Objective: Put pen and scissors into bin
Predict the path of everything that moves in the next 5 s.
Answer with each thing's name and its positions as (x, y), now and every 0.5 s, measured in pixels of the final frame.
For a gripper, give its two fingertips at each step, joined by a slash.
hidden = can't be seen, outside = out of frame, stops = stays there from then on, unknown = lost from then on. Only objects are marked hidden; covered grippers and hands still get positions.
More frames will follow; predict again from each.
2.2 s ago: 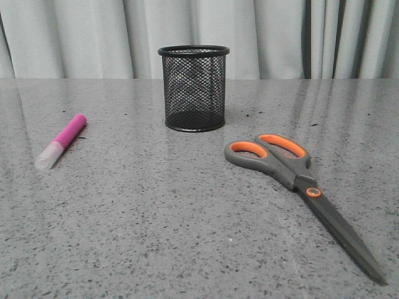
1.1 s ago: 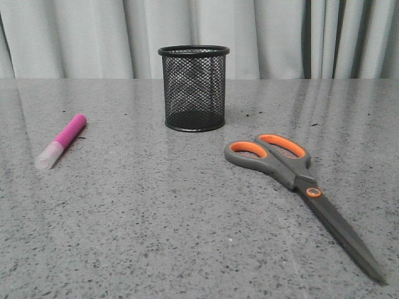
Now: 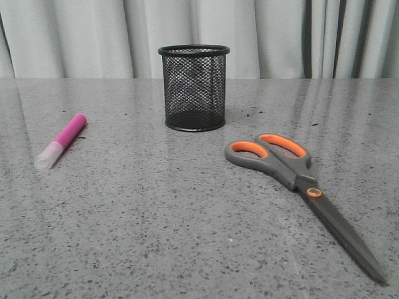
pink pen: (62, 141) (62, 141) (62, 141) (62, 141) (61, 141) (59, 140) (57, 140) (115, 103) hidden (220, 9) (213, 22)
robot's left gripper: outside outside (17, 54)/(50, 52) (50, 107)/(82, 105) (58, 134)/(89, 132) (65, 135)/(96, 133) (82, 136)/(91, 136) outside outside outside outside

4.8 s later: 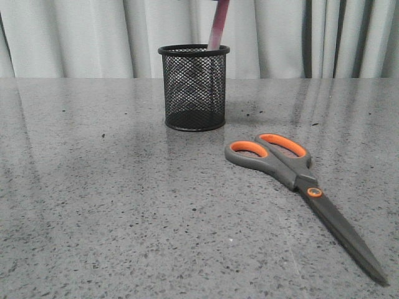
pink pen: (219, 19) (203, 33) (195, 59) (196, 76) stops
grey and orange scissors: (301, 184) (301, 184) (301, 184) (301, 184) (301, 184) (301, 184) (301, 184) (301, 184) (302, 183) (308, 182) (314, 180)
robot's left gripper: outside (212, 9)/(218, 8) (206, 31)/(212, 30) (193, 20)/(221, 14) outside stops
robot's right gripper: outside outside outside outside outside outside (347, 63)/(378, 56) (276, 162)/(322, 153) (276, 194)/(324, 184) (280, 205)/(328, 194) (314, 202)/(331, 196)

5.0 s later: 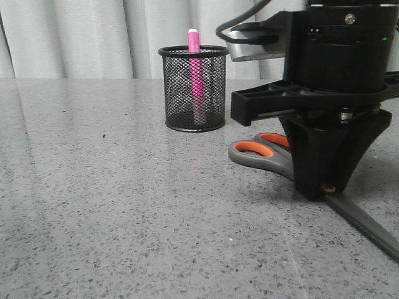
grey and orange scissors: (314, 180) (263, 0) (171, 0) (170, 30) (178, 46) (183, 50) stops
robot's right gripper: (314, 202)/(331, 196) outside outside (163, 44)/(174, 42) (162, 55)/(178, 51) outside outside stops

